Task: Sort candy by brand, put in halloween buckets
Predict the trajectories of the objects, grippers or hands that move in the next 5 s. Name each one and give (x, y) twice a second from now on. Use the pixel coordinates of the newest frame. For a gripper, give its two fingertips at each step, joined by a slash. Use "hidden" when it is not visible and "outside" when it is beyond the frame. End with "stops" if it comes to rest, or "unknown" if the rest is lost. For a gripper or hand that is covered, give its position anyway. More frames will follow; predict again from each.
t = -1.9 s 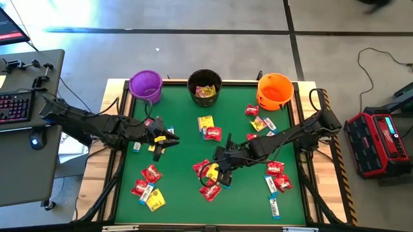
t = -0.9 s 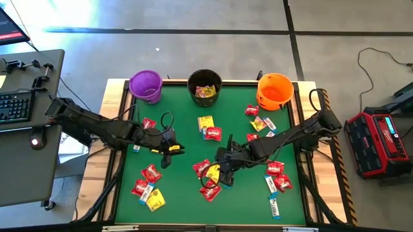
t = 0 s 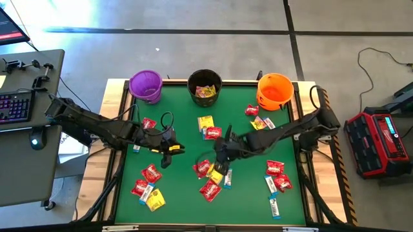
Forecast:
small yellow candy packet: (258, 124) (258, 124) (258, 124) (258, 124) (258, 124) (258, 124) (258, 124) (258, 124) hidden hidden (218, 94)
robot's left gripper: (185, 149)/(185, 152) (185, 144)/(186, 147) (186, 130)/(187, 132) (185, 122)/(187, 124) (185, 121)/(187, 122) (185, 124)/(187, 126) stops
robot's right gripper: (216, 157)/(218, 152) (218, 133)/(219, 128) (220, 106)/(220, 105) (225, 83)/(226, 82) (223, 80)/(230, 79) (221, 86)/(225, 84) (234, 112)/(236, 109) (251, 130)/(255, 124) (253, 126)/(255, 123) (246, 121)/(246, 121) (215, 93)/(215, 93)

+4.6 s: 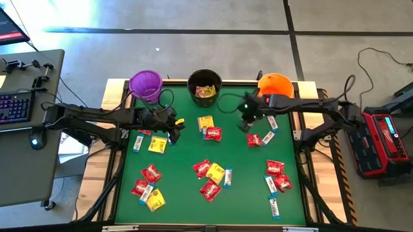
small yellow candy packet: hidden (215, 93) (202, 89) (203, 91) stops
robot's left gripper: (183, 124)/(185, 126) (183, 124)/(185, 126) (183, 123)/(185, 126) (183, 123)/(185, 126) (183, 123)/(185, 126) (183, 123)/(185, 126) (183, 124)/(185, 127) (180, 132)/(181, 134) (167, 148)/(167, 151) (160, 145)/(163, 150) (155, 146)/(161, 150)
robot's right gripper: (241, 117)/(241, 117) (209, 89)/(209, 89) (202, 83)/(202, 83) (204, 84)/(205, 83) (204, 87)/(208, 83) (208, 86)/(208, 86) (219, 99)/(219, 99) (228, 116)/(228, 116) stops

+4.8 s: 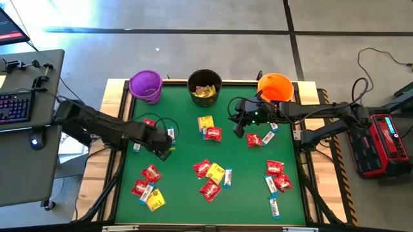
yellow candy packet: hidden hidden hidden (171, 139) (181, 111) (196, 88) (208, 81) (210, 85) (208, 91) (205, 93) (205, 93)
robot's left gripper: (156, 146)/(162, 151) (154, 148)/(160, 152) (156, 154)/(157, 156) (166, 147)/(166, 147) (179, 116)/(179, 116) (193, 91)/(193, 91) (206, 86)/(206, 86) (205, 86)/(206, 87) (208, 86)/(209, 88) (217, 87)/(217, 87) (210, 98)/(210, 98)
robot's right gripper: (228, 118)/(228, 118) (228, 118)/(228, 118) (228, 118)/(228, 118) (228, 118)/(228, 118) (228, 118)/(228, 118) (228, 117)/(228, 117) (228, 115)/(228, 115) (229, 114)/(229, 114) (229, 116)/(229, 116) (232, 120)/(232, 120) (234, 135)/(234, 135)

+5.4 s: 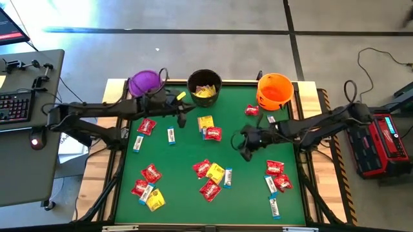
yellow candy packet: (216, 173) (216, 173) (216, 173) (216, 173) (217, 175) (217, 174) (217, 173) (216, 170) (214, 154) (209, 116) (205, 86)
robot's left gripper: (196, 106)/(196, 106) (189, 110)/(189, 110) (188, 113)/(188, 113) (187, 116)/(187, 116) (187, 116)/(187, 116) (185, 117)/(185, 117) (184, 118)/(184, 118) (184, 119)/(184, 119) (183, 119)/(183, 119) (177, 112)/(177, 112) (176, 111)/(176, 111)
robot's right gripper: (238, 148)/(238, 148) (228, 165)/(230, 160) (210, 172)/(213, 166) (212, 170)/(215, 164) (213, 169)/(215, 165) (214, 164)/(214, 163) (213, 173)/(215, 164) (213, 171)/(213, 169) (212, 148)/(212, 148) (204, 91)/(204, 91) (205, 80)/(205, 80)

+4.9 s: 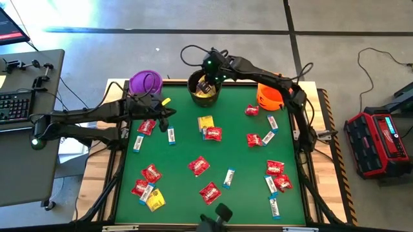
yellow candy packet: (206, 123) (206, 123) (206, 123) (206, 123) (206, 123) (206, 123) (206, 123) (207, 123) (207, 122) (203, 104) (200, 91)
robot's right gripper: (206, 80)/(206, 80) (205, 84)/(206, 83) (205, 82)/(209, 78) (203, 95)/(203, 95) (197, 116)/(197, 116) (207, 123)/(207, 123) (205, 120)/(210, 117) (207, 121)/(211, 119) (211, 120)/(211, 120) (204, 103)/(204, 103) (206, 80)/(206, 80)

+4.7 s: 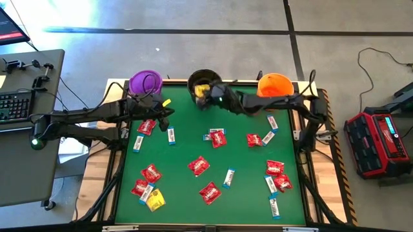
robot's left gripper: (174, 111)/(174, 111) (174, 110)/(174, 110) (173, 109)/(173, 109) (174, 110)/(174, 110) (176, 116)/(176, 116) (176, 119)/(176, 119) (172, 149)/(172, 149) (164, 182)/(164, 182) (161, 193)/(161, 198) (157, 192)/(158, 199) (159, 193)/(159, 193)
robot's right gripper: (203, 90)/(203, 90) (205, 80)/(205, 80) (205, 85)/(205, 85) (200, 79)/(204, 76) (194, 102)/(194, 102) (208, 114)/(208, 114) (233, 122)/(233, 122) (237, 126)/(237, 126) stops

